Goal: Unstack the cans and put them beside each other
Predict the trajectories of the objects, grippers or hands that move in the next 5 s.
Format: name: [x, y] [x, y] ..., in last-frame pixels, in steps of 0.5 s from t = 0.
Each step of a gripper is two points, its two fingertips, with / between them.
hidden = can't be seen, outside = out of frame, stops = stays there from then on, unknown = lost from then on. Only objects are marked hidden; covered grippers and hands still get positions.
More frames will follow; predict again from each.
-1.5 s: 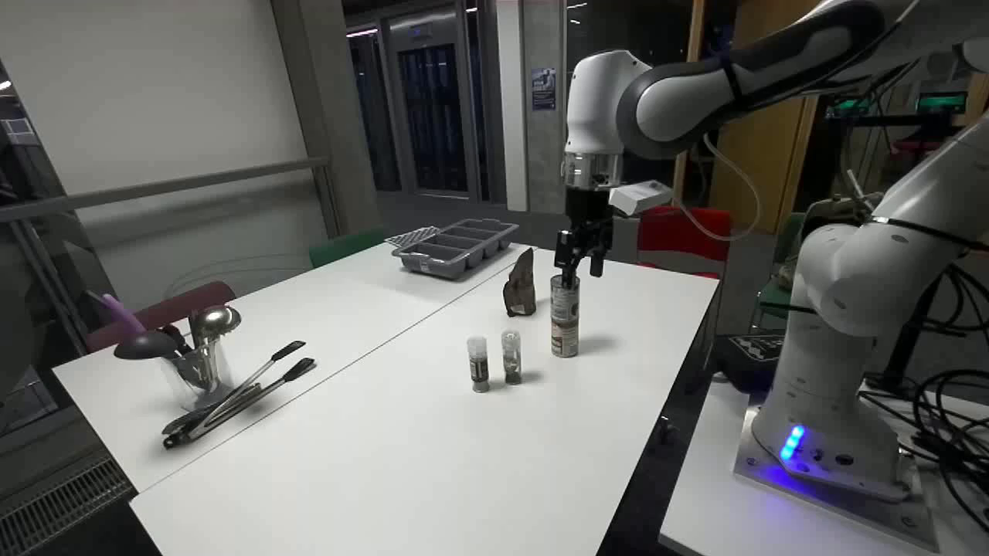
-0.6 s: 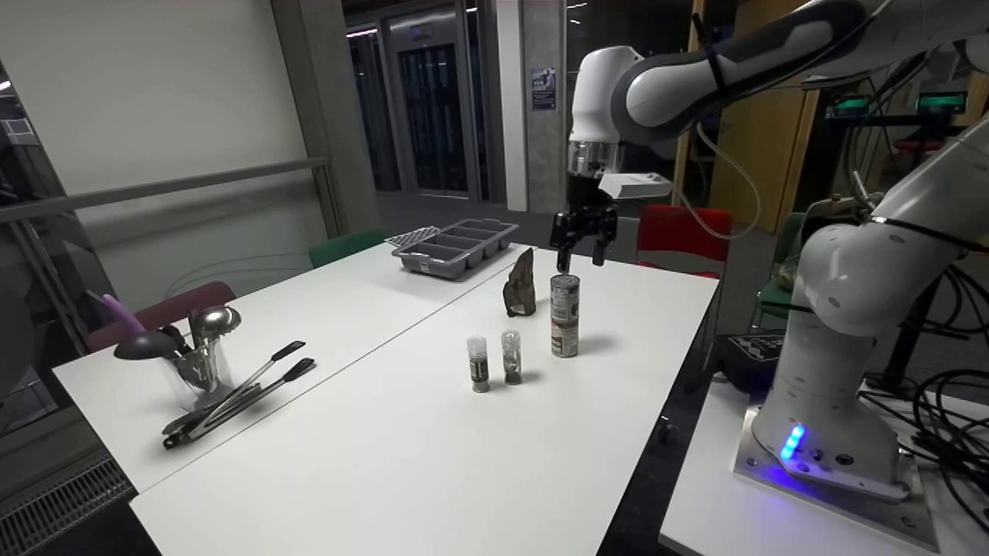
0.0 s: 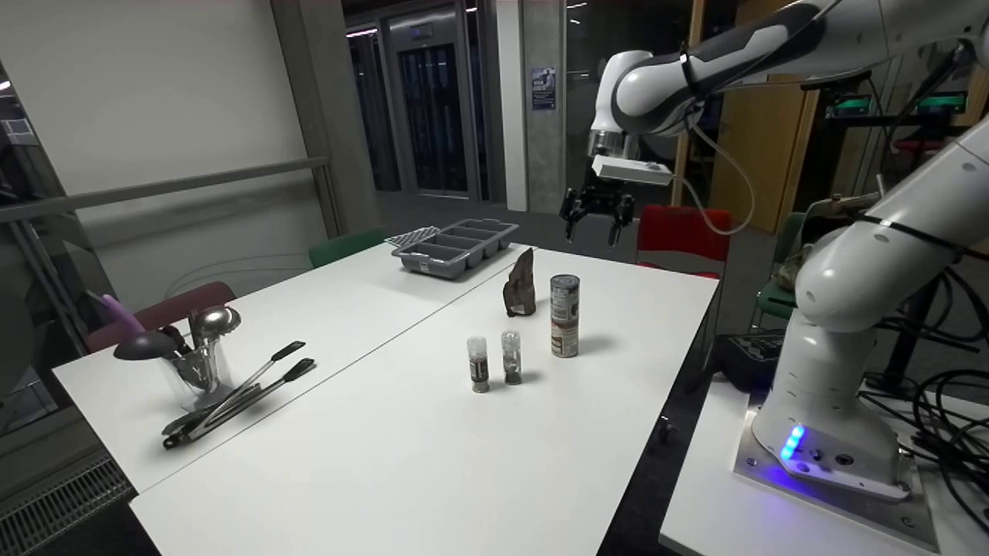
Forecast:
gripper: [609, 244]/[570, 242] [605, 240]/[566, 233] [601, 245]/[562, 239] [601, 248]/[563, 243] [593, 255]/[557, 251] [581, 265]/[546, 263] [578, 275]/[544, 274] [578, 276]/[545, 275] [583, 278]/[548, 278] stops

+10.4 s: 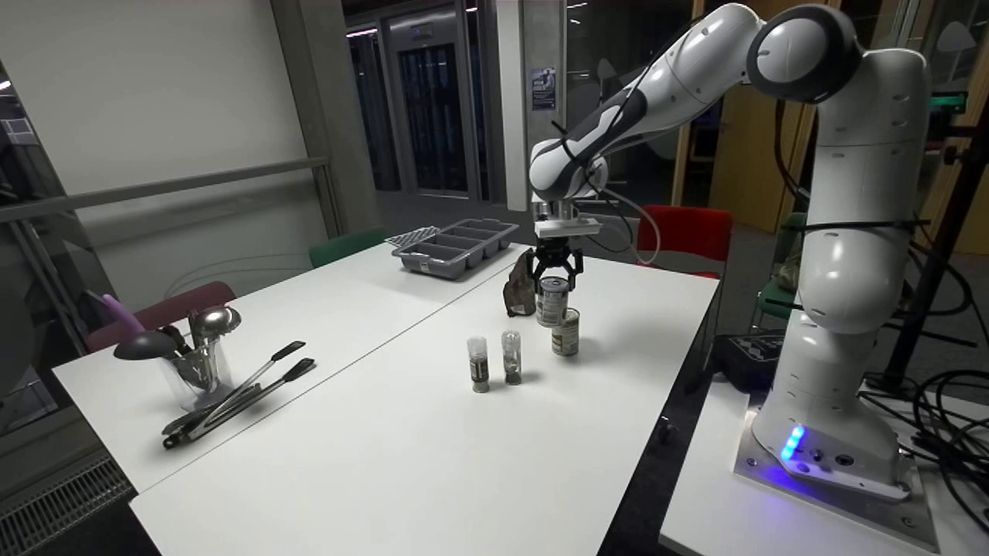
grey labelled can: [552, 303] [541, 304] [532, 302] [526, 298] [521, 303] [509, 306] [506, 312] stops
gripper: [569, 291]/[540, 294] [559, 293]/[531, 297] [549, 290]/[522, 293] [541, 287]/[514, 289] [535, 293]/[508, 296] [523, 297]/[498, 299] [519, 304]/[494, 305] [518, 308]/[493, 309] [518, 300]/[488, 302] [525, 286]/[495, 287] [544, 292]/[515, 298]

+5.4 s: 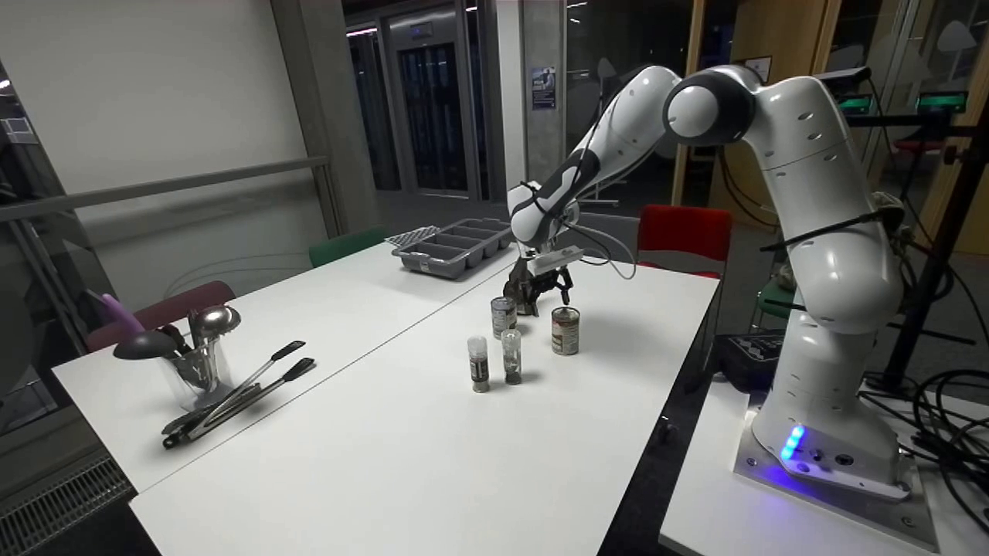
gripper: [565, 303]/[537, 315] [587, 299]/[560, 310] [597, 300]/[571, 310] [605, 311]/[579, 316] [606, 306]/[577, 310] [604, 315]/[574, 320] [595, 314]/[566, 318] [583, 306]/[554, 309] [581, 308]/[553, 311] [586, 311]/[555, 315] [590, 315]/[558, 320]

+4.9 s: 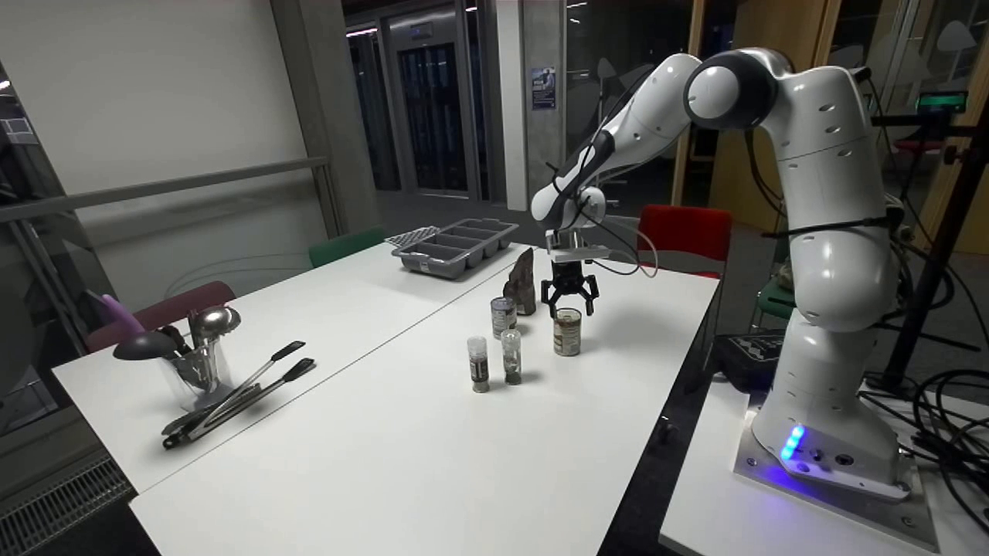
beige labelled can: [567, 332] [567, 332] [567, 332] [567, 332] [567, 332] [567, 332] [564, 330] [559, 323] [548, 314] [538, 310] [532, 314]
gripper: [589, 315]/[557, 319] [591, 313]/[559, 319] [586, 311]/[554, 316] [582, 309]/[550, 313] [584, 312]/[552, 317] [582, 313]/[553, 318] [580, 314]/[554, 317] [572, 303]/[546, 306] [560, 292]/[534, 294] [553, 292]/[528, 296] [545, 295]/[520, 299]

